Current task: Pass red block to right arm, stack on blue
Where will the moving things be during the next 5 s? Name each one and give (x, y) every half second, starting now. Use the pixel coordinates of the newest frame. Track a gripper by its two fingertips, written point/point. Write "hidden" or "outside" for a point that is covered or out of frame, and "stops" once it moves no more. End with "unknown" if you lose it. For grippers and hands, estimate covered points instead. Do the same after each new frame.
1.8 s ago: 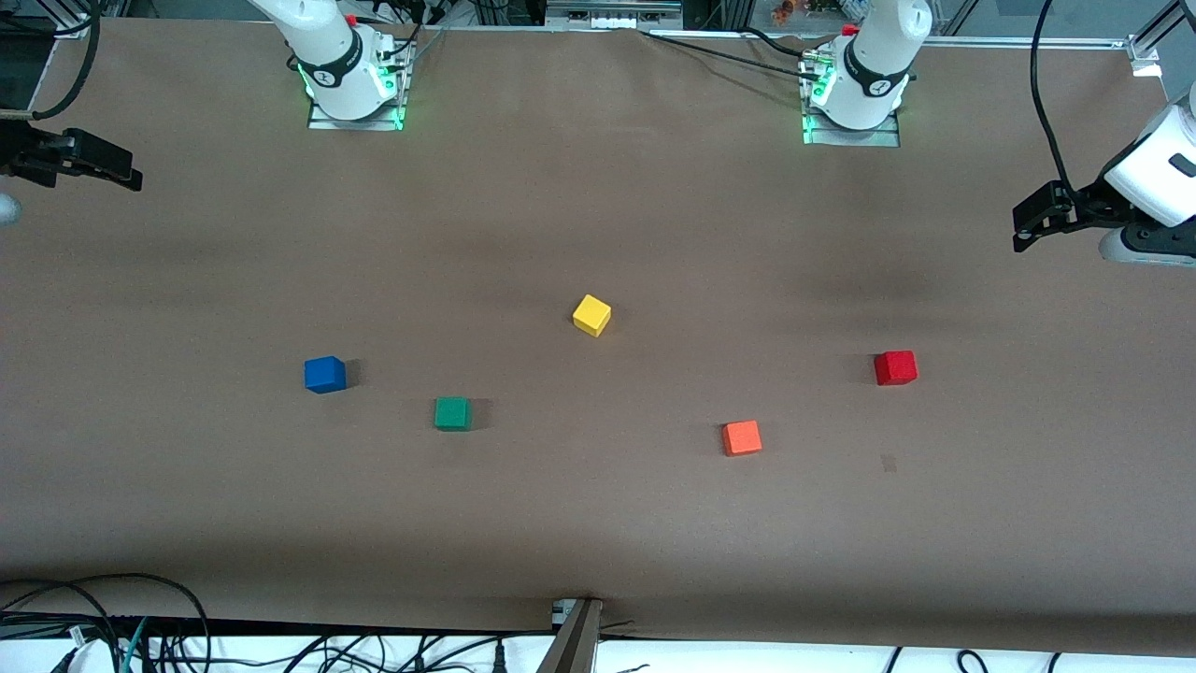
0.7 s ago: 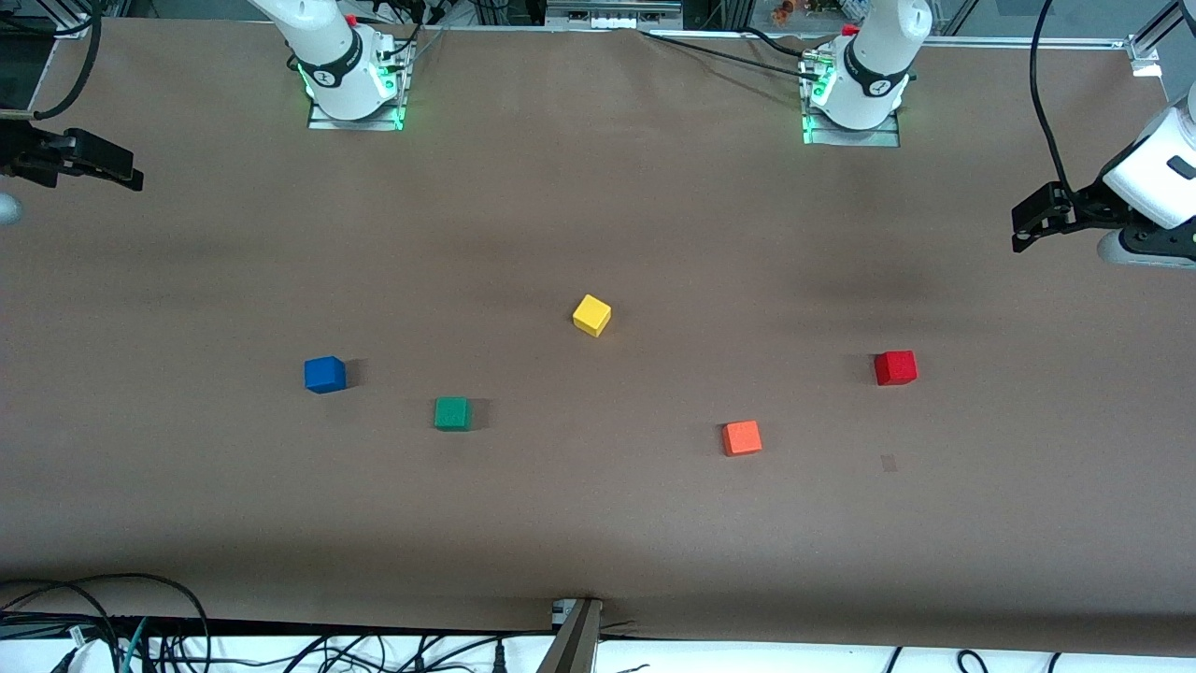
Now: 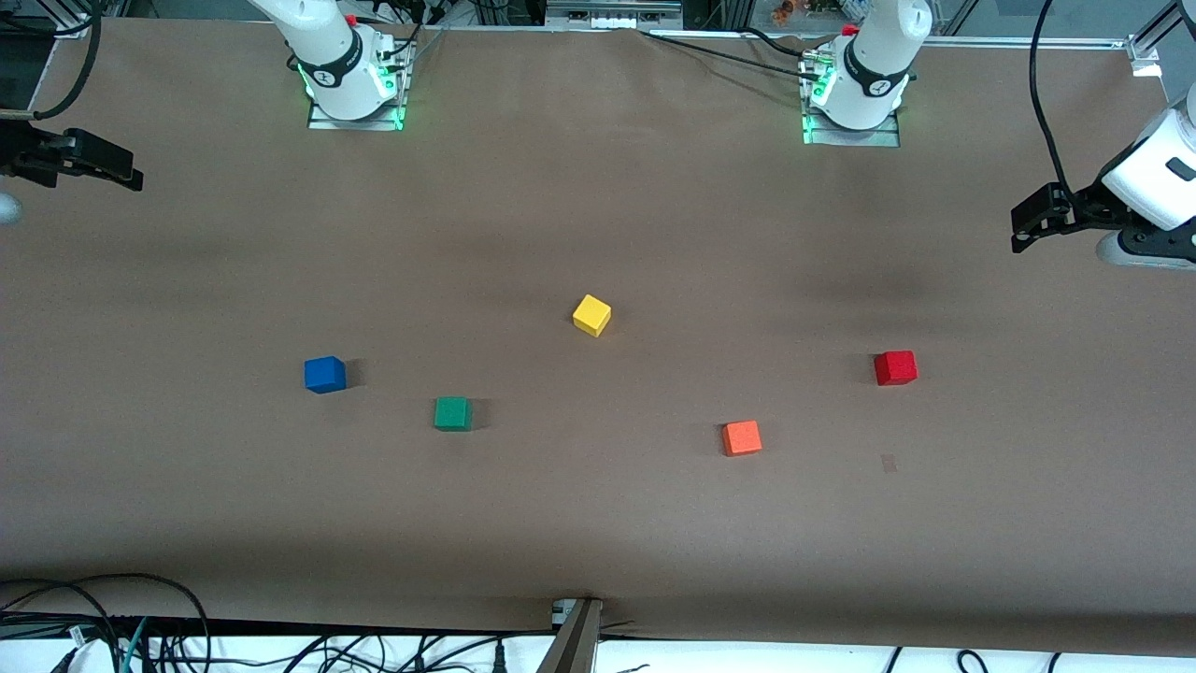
robot's left gripper: (1016, 245)/(1096, 252) (1016, 245)/(1096, 252) (993, 230)/(1070, 239) (933, 259)/(996, 268) (907, 311)/(964, 319) (886, 357)/(938, 362) (875, 360)/(925, 363) (865, 366)/(913, 369) (864, 364)/(909, 366) (878, 375)/(906, 376) (882, 369)/(913, 379)
robot's right gripper: (59, 180)/(137, 183) (59, 180)/(137, 183) (59, 180)/(137, 183) (58, 180)/(136, 183) (61, 183)/(139, 186) (65, 187)/(142, 189) (79, 197)/(154, 199) (95, 207)/(169, 208) (106, 208)/(180, 208) (113, 212)/(186, 210) (146, 220)/(214, 216)

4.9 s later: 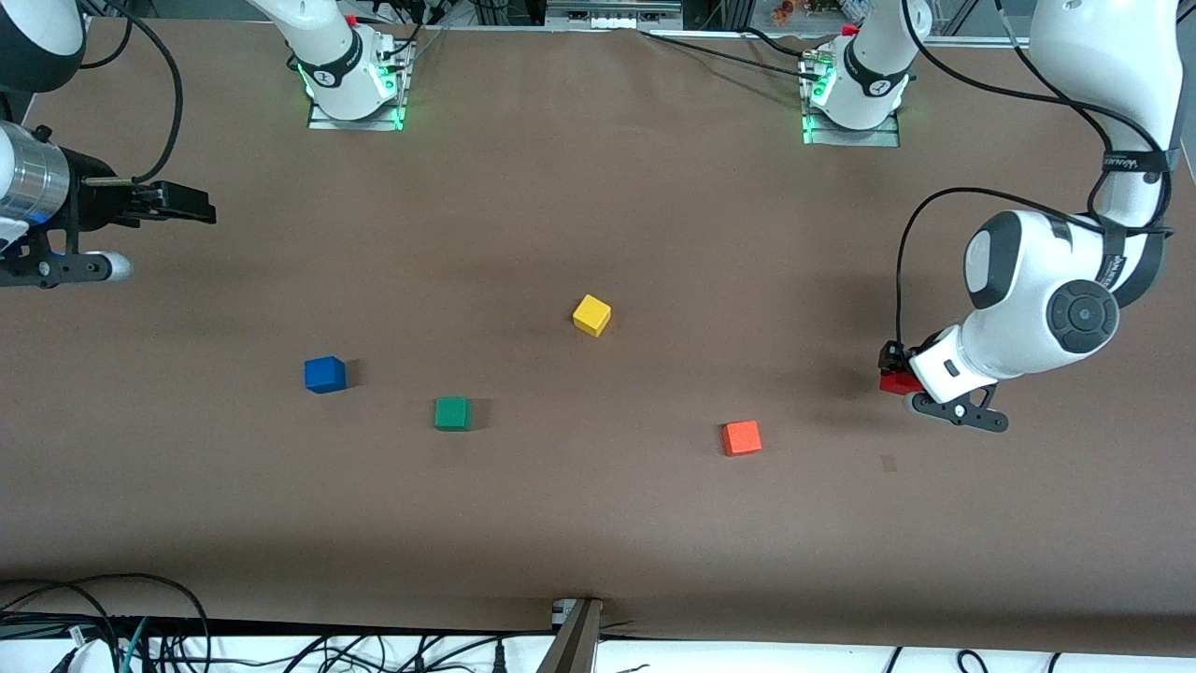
red block: (901, 378) (862, 376) (751, 354) (636, 322) (550, 293) (517, 288) (503, 293) (492, 295) (484, 295) (481, 297) (448, 309)
robot's left gripper: (883, 369)/(914, 378) (849, 360)/(870, 385) (738, 337)/(743, 370) (629, 308)/(629, 346) (540, 277)/(542, 315) (504, 289)/(508, 325) (491, 284)/(496, 322) (478, 279)/(483, 317) (474, 280)/(480, 318) (476, 268)/(487, 332) (485, 252)/(494, 324)
robot's right gripper: (141, 220)/(210, 216) (206, 242)/(263, 233) (316, 270)/(352, 261) (386, 298)/(400, 286) (439, 317)/(431, 310) (471, 321)/(461, 314) (484, 318)/(477, 311) (488, 308)/(481, 299) (491, 294)/(488, 287) (489, 295)/(486, 289) (455, 310)/(457, 301)

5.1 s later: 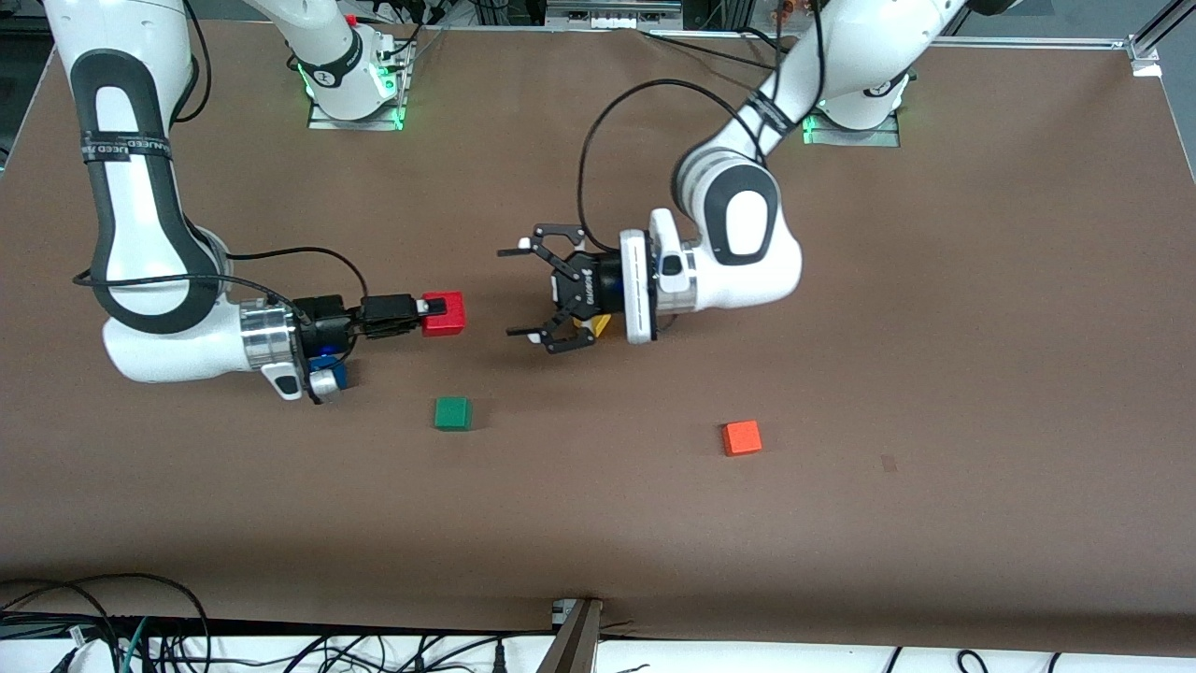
red block: (441, 312) (371, 338) (314, 359) (298, 364) (304, 359) stops
robot's left gripper: (499, 257)/(507, 329) (559, 280)/(569, 347) (627, 268)/(636, 328) (746, 244)/(773, 299) (871, 273)/(922, 317) (982, 256)/(1051, 295) (1000, 228)/(1078, 238) (1017, 225)/(1100, 227) stops
robot's right gripper: (441, 314)/(446, 305) (363, 339)/(381, 329) (289, 361)/(316, 351) (279, 367)/(309, 361) (292, 360)/(321, 354) (291, 361)/(321, 355) (294, 362)/(323, 356) (295, 363)/(325, 358) (275, 369)/(326, 359) (229, 338)/(286, 324) (172, 286)/(236, 274)

